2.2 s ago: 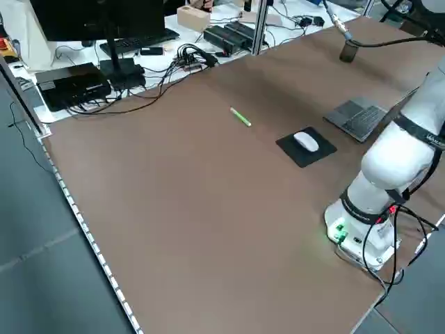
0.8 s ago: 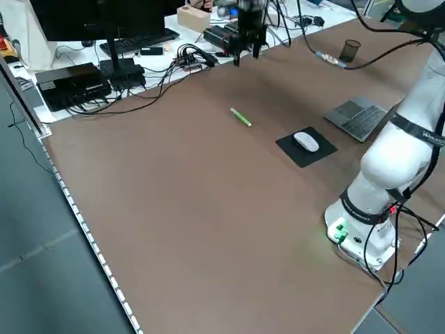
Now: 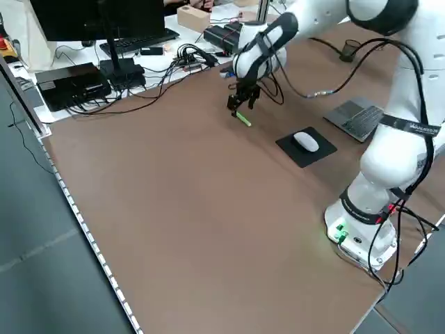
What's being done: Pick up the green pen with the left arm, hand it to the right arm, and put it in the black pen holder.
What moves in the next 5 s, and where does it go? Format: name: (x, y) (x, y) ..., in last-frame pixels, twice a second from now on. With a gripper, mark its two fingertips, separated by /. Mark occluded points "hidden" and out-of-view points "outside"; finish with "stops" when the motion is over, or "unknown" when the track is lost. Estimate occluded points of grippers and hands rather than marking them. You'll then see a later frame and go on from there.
green pen: (241, 117) (241, 117) (240, 117) (240, 116) (240, 101) (244, 77) (250, 55) (269, 39) (294, 28) (320, 17) (332, 13)
left gripper: (234, 116)/(251, 109) (239, 123)/(255, 115) (242, 123)/(252, 118) (244, 124)/(249, 121) (244, 108)/(247, 106) (246, 84)/(250, 82) (251, 61)/(255, 60) (268, 46)/(271, 45) (293, 35)/(296, 34) (318, 24)/(321, 24) (329, 19)/(333, 20)

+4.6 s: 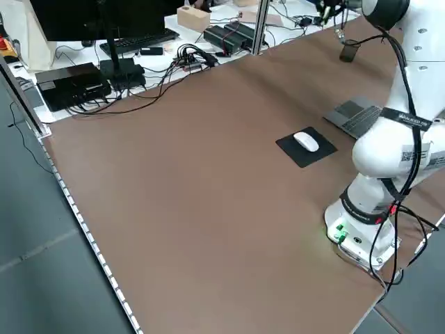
green pen: (325, 15) (334, 12) (342, 8) (343, 7) (344, 6) (345, 5) (346, 5) (346, 5) (347, 3) (350, 4) (355, 8)
left gripper: (323, 22)/(326, 22) (331, 19)/(334, 19) (339, 16)/(343, 17) (340, 15)/(343, 16) (340, 14)/(344, 15) (342, 13)/(345, 14) (342, 13)/(346, 14) (341, 13)/(346, 14) outside outside outside

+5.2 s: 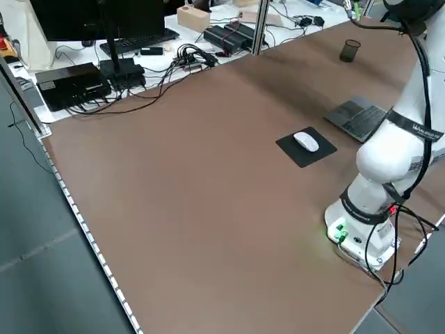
green pen: (357, 10) (354, 20) (352, 30) (351, 41) (350, 50) stops
left gripper: outside outside outside outside (231, 26)/(253, 21) (230, 25)/(253, 20) (233, 21)/(256, 15) (237, 15)/(260, 10) (240, 11)/(263, 6) stops
right gripper: (355, 1)/(357, 3) (352, 11)/(354, 13) (350, 18)/(353, 19) (348, 23)/(351, 24) (346, 28)/(350, 28) outside outside outside outside outside outside

